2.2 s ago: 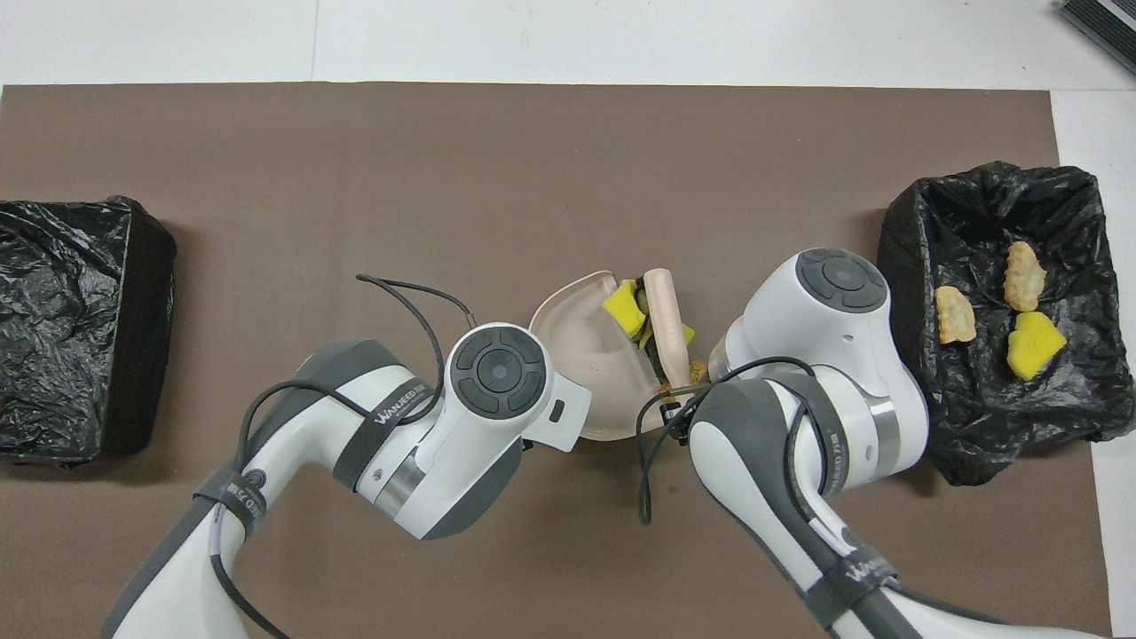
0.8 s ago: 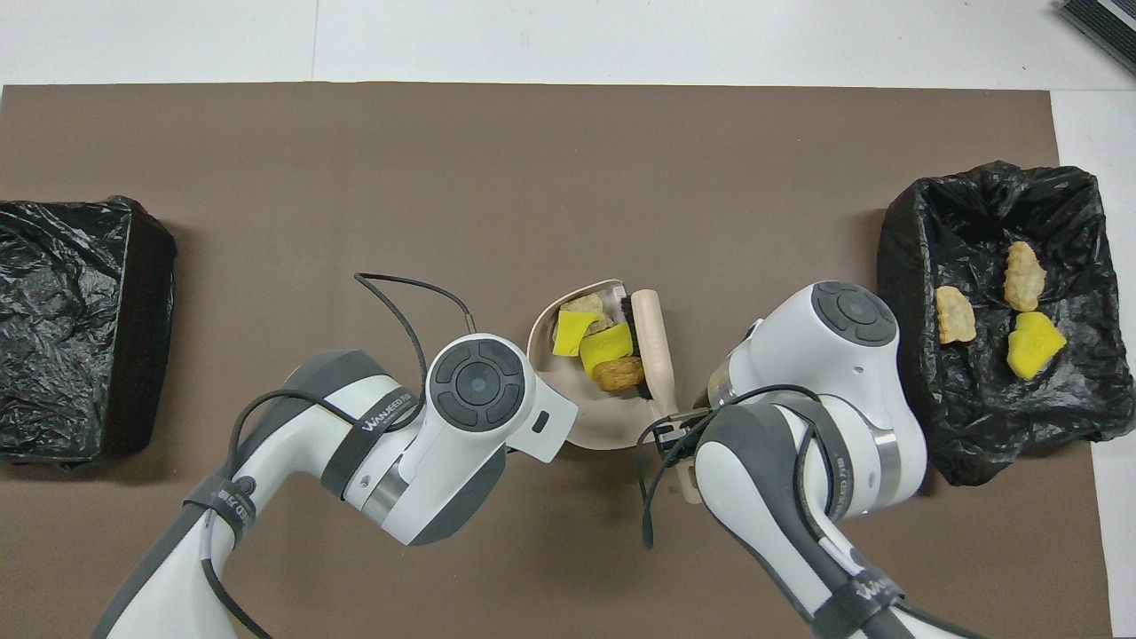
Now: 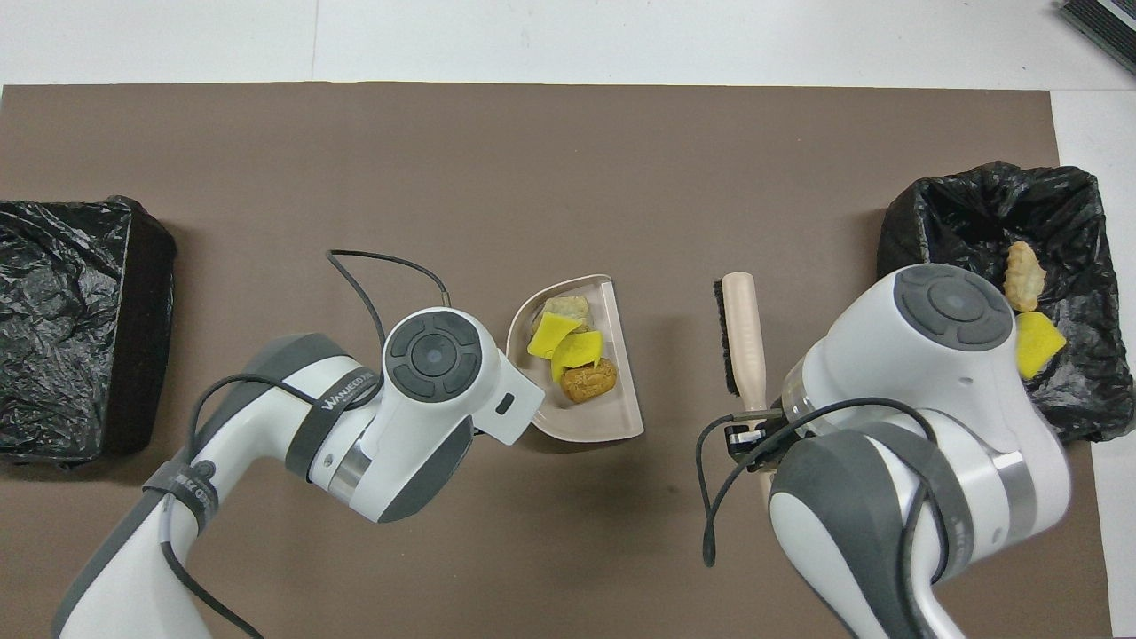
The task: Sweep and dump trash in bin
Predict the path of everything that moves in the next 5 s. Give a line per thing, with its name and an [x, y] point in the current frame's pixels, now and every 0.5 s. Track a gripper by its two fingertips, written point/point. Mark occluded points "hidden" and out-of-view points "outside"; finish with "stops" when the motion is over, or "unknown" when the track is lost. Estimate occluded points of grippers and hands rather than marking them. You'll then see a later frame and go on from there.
beige dustpan: [550, 362] [477, 325] [306, 299] [113, 273] [13, 269] hidden hidden hidden hidden hidden [0, 280]
beige hand brush: [751, 390] [702, 469] [646, 516] [635, 515] stops
brown nugget: [588, 378] [516, 349] [355, 325] [153, 294] hidden hidden hidden hidden [43, 367] [57, 371] [57, 371]
yellow sponge piece: [554, 334] [480, 295] [306, 265] [78, 255] hidden hidden hidden hidden [10, 306] [16, 325] hidden
yellow and green sponge piece: [577, 351] [507, 316] [343, 288] [126, 264] hidden hidden hidden hidden [48, 305] [92, 289] [92, 289]
small bread roll: [566, 312] [498, 275] [332, 242] [98, 222] hidden hidden hidden hidden [24, 281] [53, 296] [53, 296]
robot's left gripper: [470, 387]/[466, 365] [393, 347]/[391, 322] [191, 327]/[188, 300] outside outside outside outside outside outside outside outside
robot's right gripper: [772, 463]/[750, 464] [726, 533]/[705, 535] [661, 585]/[640, 586] [652, 579]/[632, 579] [649, 575]/[613, 578] [691, 488]/[622, 493] [790, 390]/[712, 387] [993, 328]/[900, 322] [1117, 330]/[1013, 315] [1129, 328]/[1026, 315] [1128, 314]/[1025, 300]

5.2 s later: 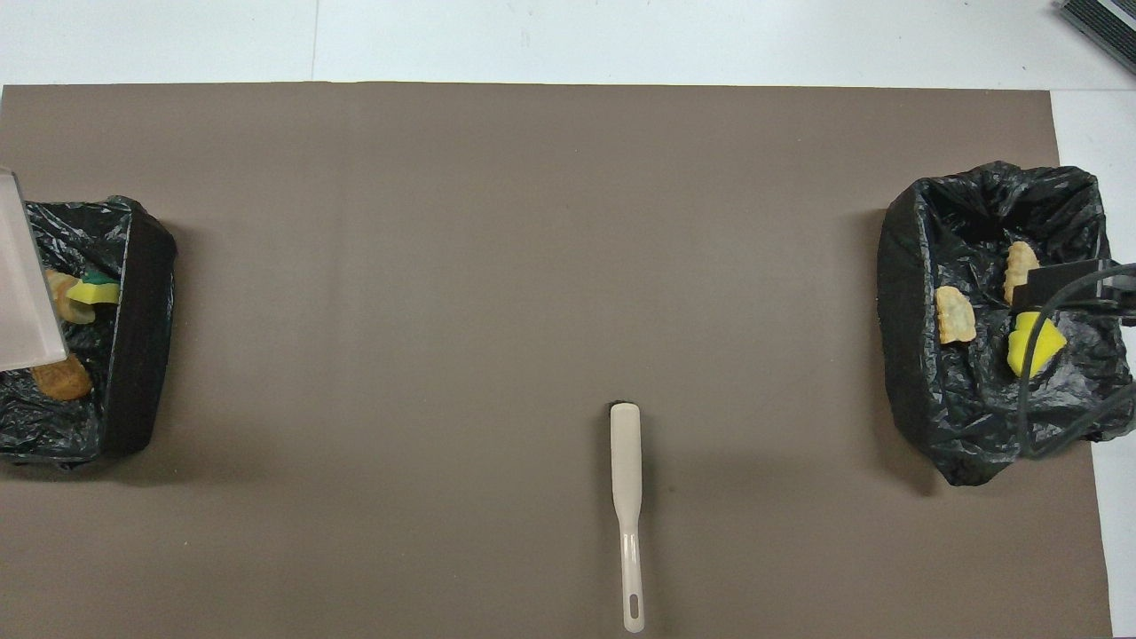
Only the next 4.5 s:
beige dustpan: [0, 280] [132, 258] [288, 237] [413, 223] [520, 218] [560, 233] stops
robot's left gripper: outside outside [224, 311]/[200, 296] [426, 282]/[402, 276] [516, 272]/[493, 271] [574, 291]/[552, 291] [581, 281]/[531, 280] [522, 247]/[448, 242] [333, 238]/[239, 219] [173, 279]/[65, 256]

